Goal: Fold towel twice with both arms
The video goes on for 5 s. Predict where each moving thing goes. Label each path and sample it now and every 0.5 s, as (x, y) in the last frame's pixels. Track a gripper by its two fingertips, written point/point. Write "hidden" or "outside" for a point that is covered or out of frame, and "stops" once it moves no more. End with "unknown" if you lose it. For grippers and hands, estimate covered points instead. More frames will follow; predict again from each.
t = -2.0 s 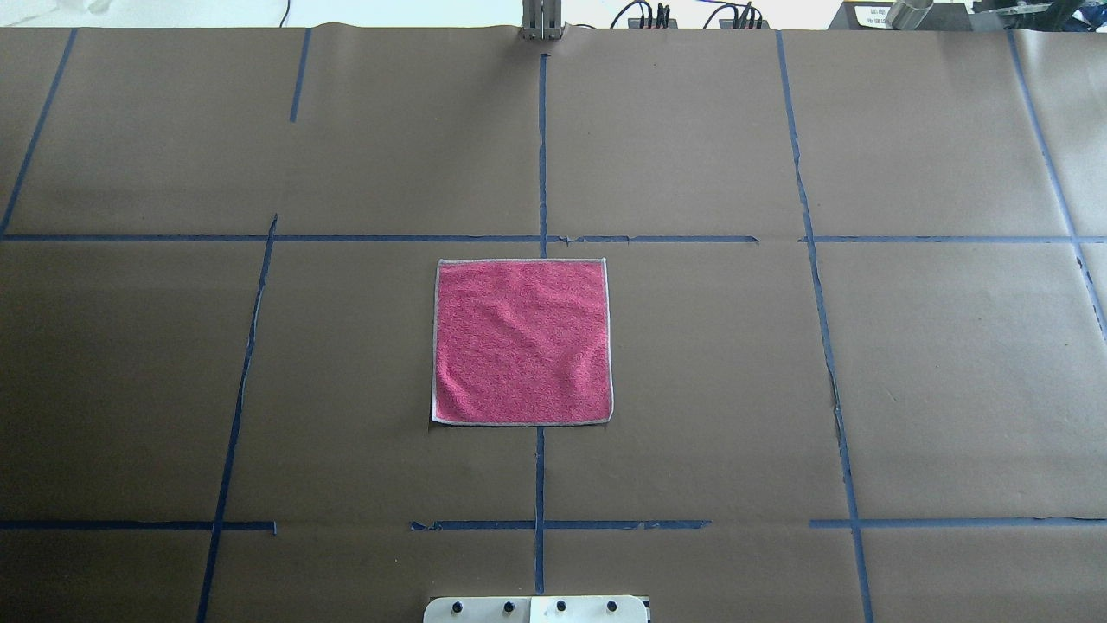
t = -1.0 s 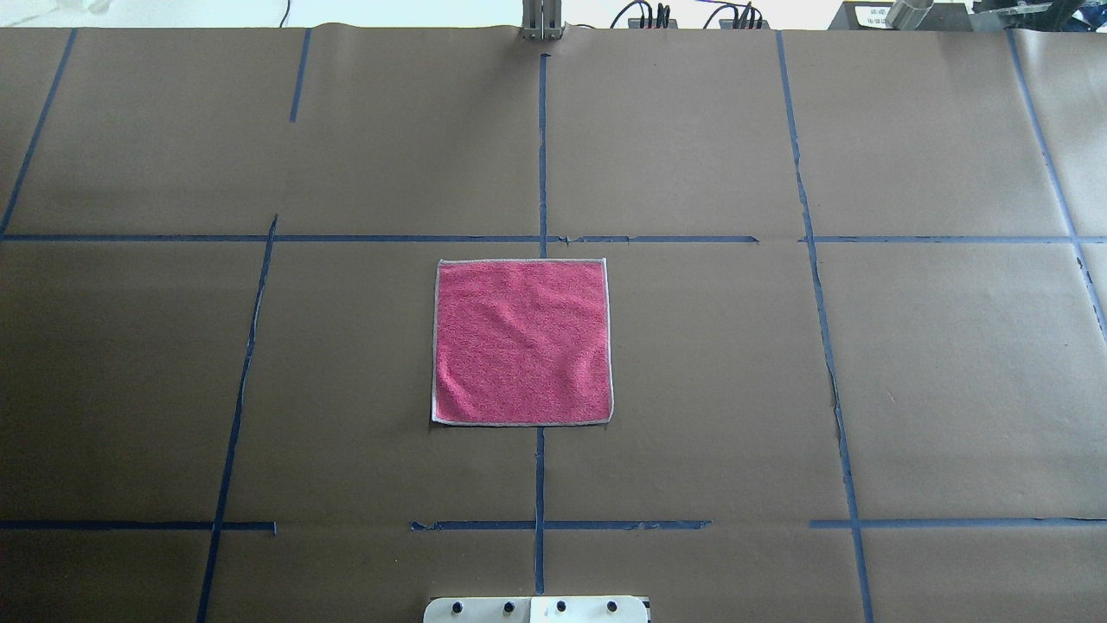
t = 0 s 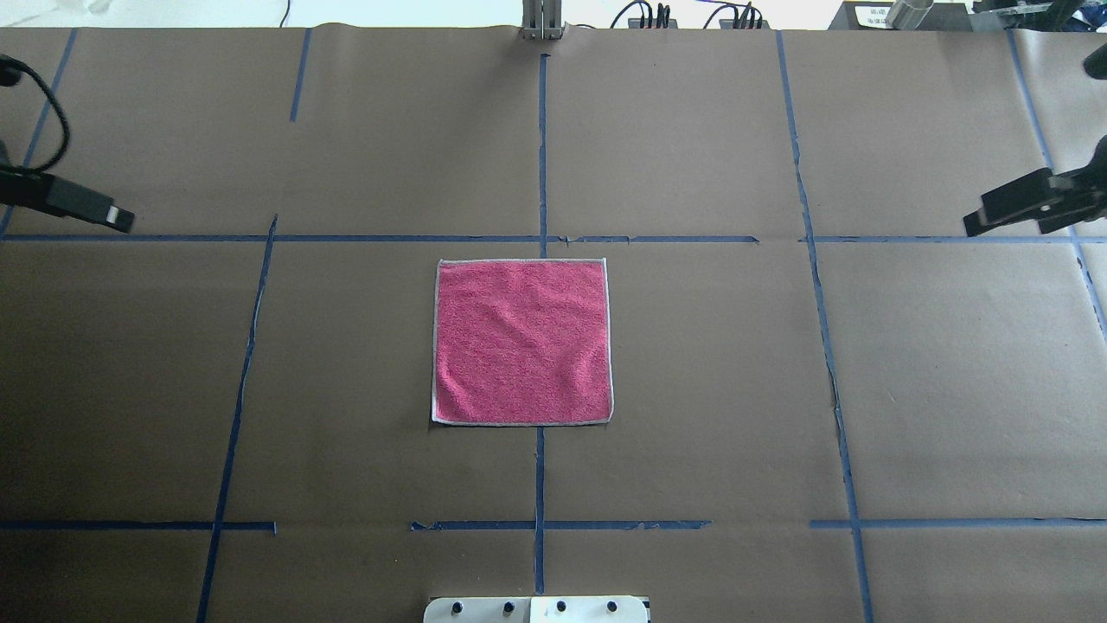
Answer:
robot's left gripper: (69, 210)/(130, 224) (241, 305)/(307, 306) (379, 385)/(435, 381) (403, 401)/(441, 397) (412, 416)/(443, 414) (421, 421)/(447, 419) stops
robot's right gripper: (962, 230)/(1030, 227) (780, 297)/(853, 306) (667, 364)/(738, 374) (634, 386)/(704, 394) (622, 399)/(691, 406) (620, 403)/(689, 409) (621, 404)/(689, 410) (607, 398)/(674, 404) (595, 390)/(657, 397) (591, 389)/(649, 397) (584, 401)/(629, 409)

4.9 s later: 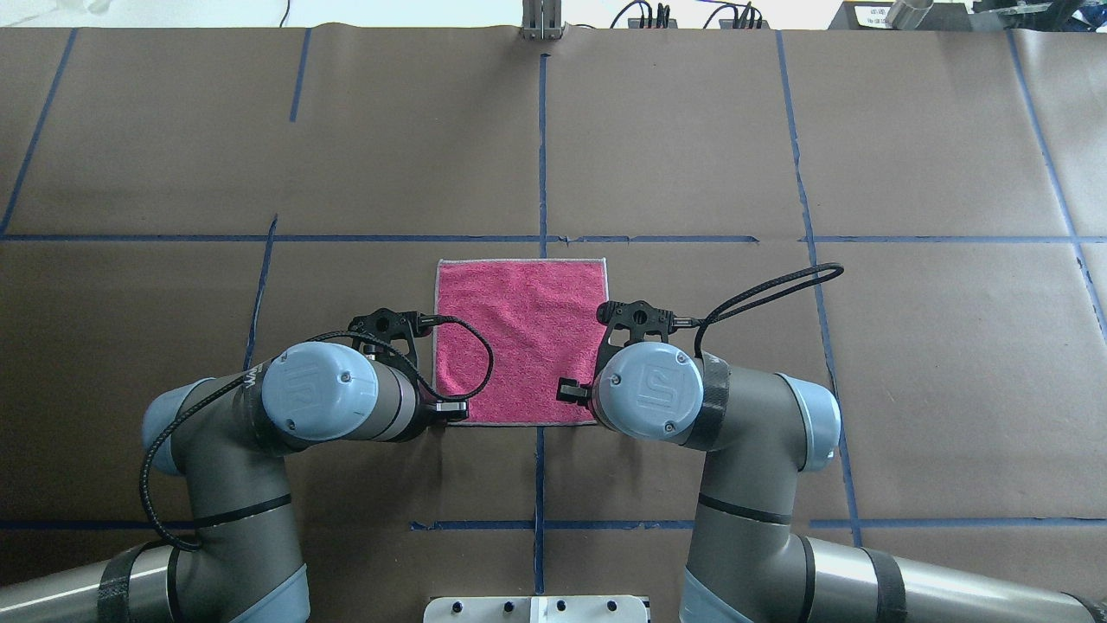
pink and grey towel: (522, 343) (522, 343) (522, 343) (522, 343) (522, 343) (527, 346) (530, 361) stops
robot's left gripper: (427, 416)/(445, 414) (426, 415)/(445, 414) (426, 415)/(445, 414) (429, 415)/(441, 414) (434, 410)/(434, 410) (438, 393)/(438, 393) (430, 393)/(431, 393) (432, 390)/(432, 390) (437, 359)/(438, 359) (443, 341)/(444, 341) (438, 332)/(439, 331)
robot's right gripper: (584, 399)/(632, 407) (585, 409)/(623, 416) (600, 412)/(610, 414) (604, 412)/(608, 413) (605, 412)/(606, 412) (605, 412)/(606, 412) (613, 414)/(614, 414) (618, 416)/(619, 416) (624, 404)/(625, 404) (622, 376)/(623, 376) (610, 337)/(611, 337)

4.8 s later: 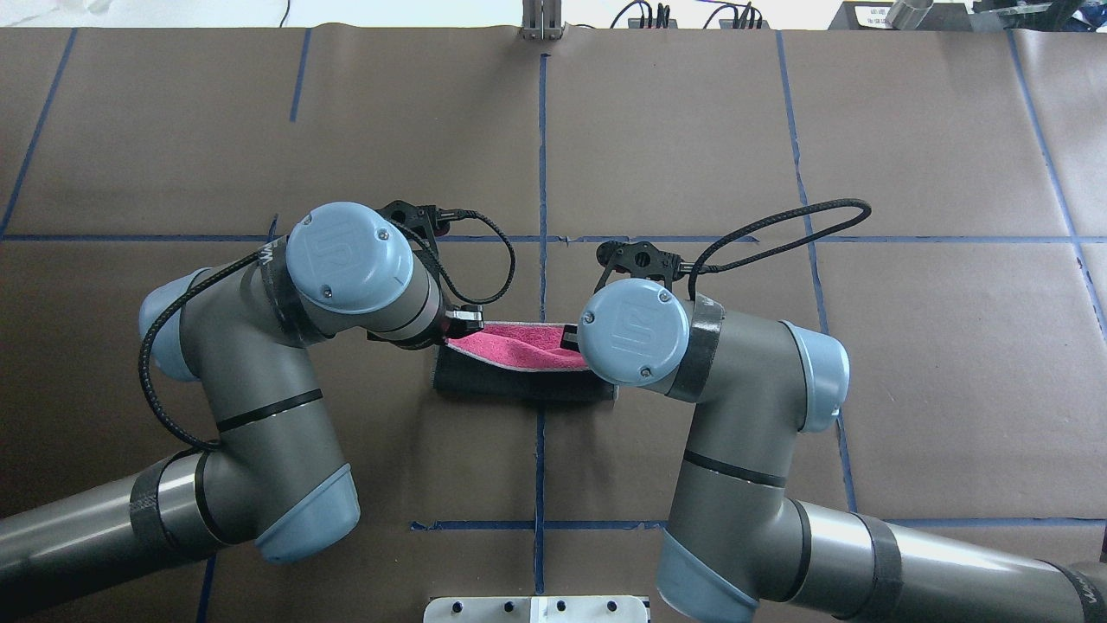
robot's left gripper: (441, 335)/(442, 335) (437, 323)/(438, 323) (421, 263)/(446, 261) (392, 240)/(456, 239) (386, 287)/(450, 287) (410, 338)/(458, 331) (417, 354)/(457, 348) (418, 362)/(459, 355) (423, 369)/(459, 364) (421, 373)/(453, 369) (436, 373)/(440, 373)
robot's right gripper: (614, 352)/(615, 352) (608, 320)/(610, 320) (599, 263)/(633, 270) (604, 232)/(668, 241) (660, 224)/(726, 226) (724, 217)/(791, 212) (753, 209)/(819, 202) stops

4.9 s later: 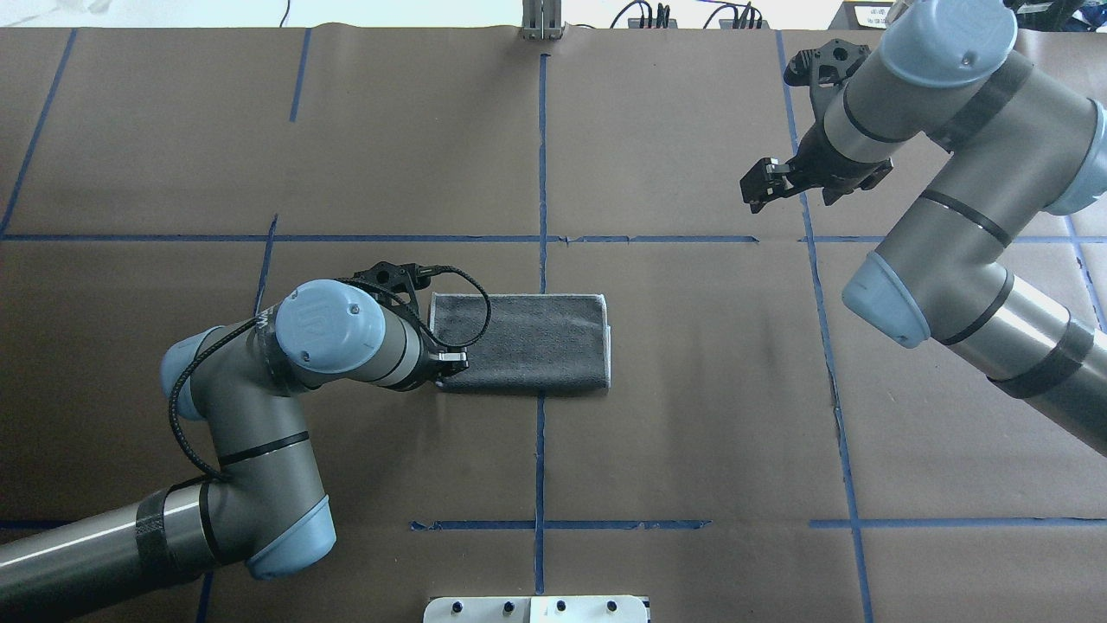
pink and grey towel: (519, 343) (535, 341) (551, 340) (565, 339) (573, 337) stops
robot's left gripper: (433, 373)/(442, 372) (451, 368)/(452, 368) (498, 351)/(499, 351) (563, 330)/(564, 330) (597, 337)/(598, 336) (599, 351)/(620, 350) (535, 310)/(602, 316) (305, 243)/(373, 267) outside/(58, 232) outside outside
robot's right gripper: (754, 207)/(821, 200) (761, 204)/(828, 196) (785, 203)/(852, 194) (811, 205)/(877, 195) (822, 202)/(889, 192) (824, 202)/(890, 192) (834, 197)/(900, 187) (938, 203)/(1002, 188) outside outside outside

